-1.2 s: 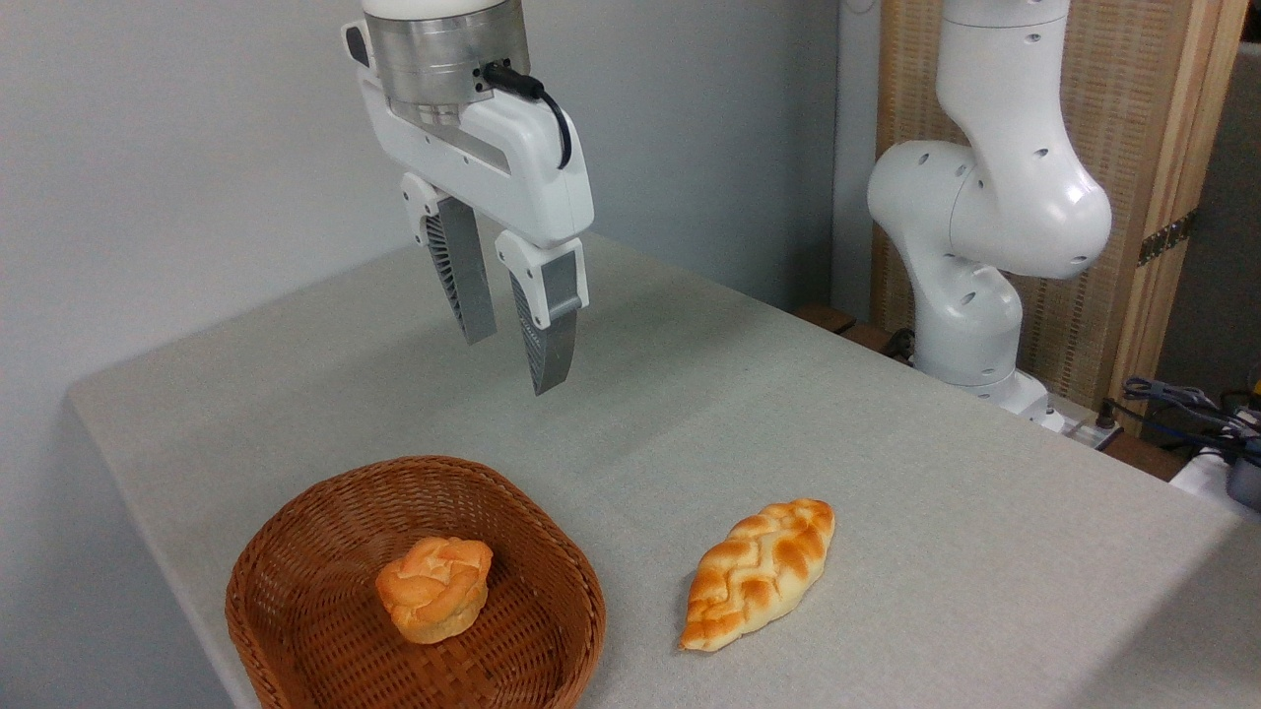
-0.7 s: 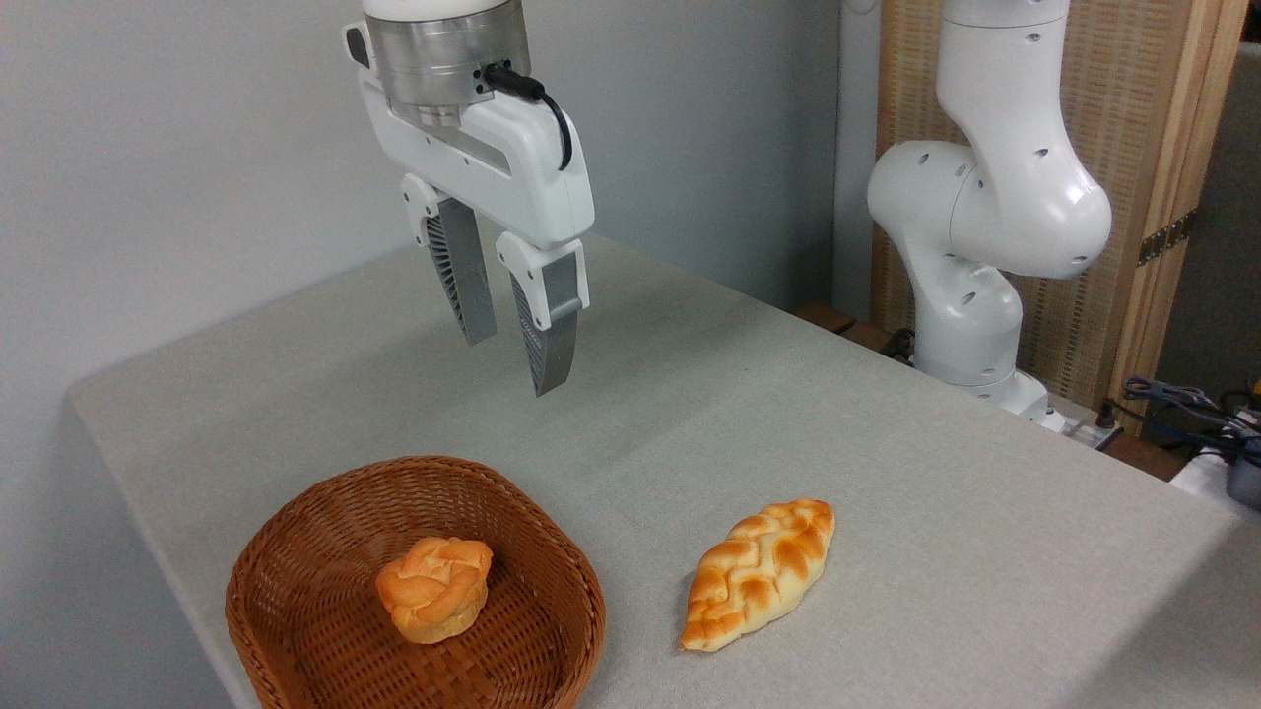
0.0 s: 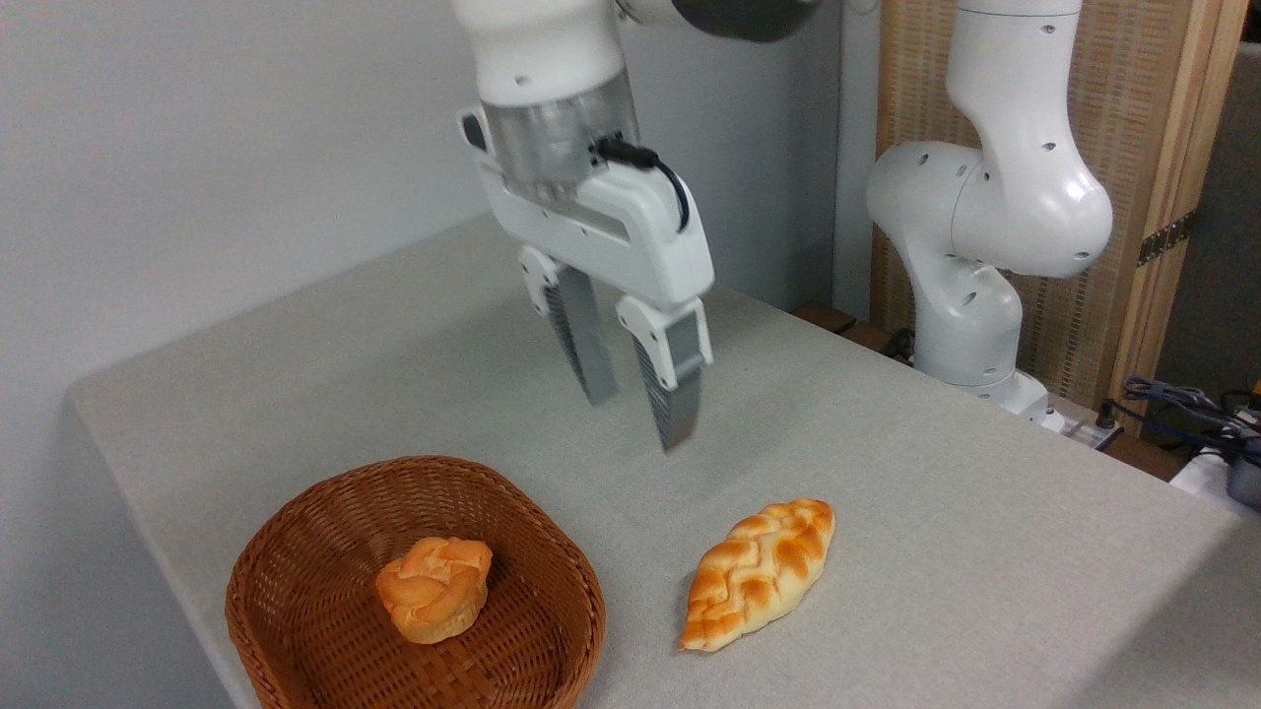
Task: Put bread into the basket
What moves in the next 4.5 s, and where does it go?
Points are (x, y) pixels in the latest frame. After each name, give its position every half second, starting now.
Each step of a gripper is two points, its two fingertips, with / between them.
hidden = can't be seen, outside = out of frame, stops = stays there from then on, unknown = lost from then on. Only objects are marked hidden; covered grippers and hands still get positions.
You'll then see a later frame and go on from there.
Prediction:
long braided bread: (759, 573) (759, 573) (756, 570) (749, 562) (722, 533) (695, 505) (640, 495) (471, 559) (448, 631) (458, 658)
robot gripper: (605, 400)/(678, 447) (696, 522)/(764, 567) (716, 543)/(784, 586) (728, 553)/(793, 594) (704, 523)/(759, 558) (679, 493)/(725, 523) (627, 481)/(665, 508) (464, 540)/(503, 575) (413, 542)/(467, 603) (432, 443)/(502, 501)

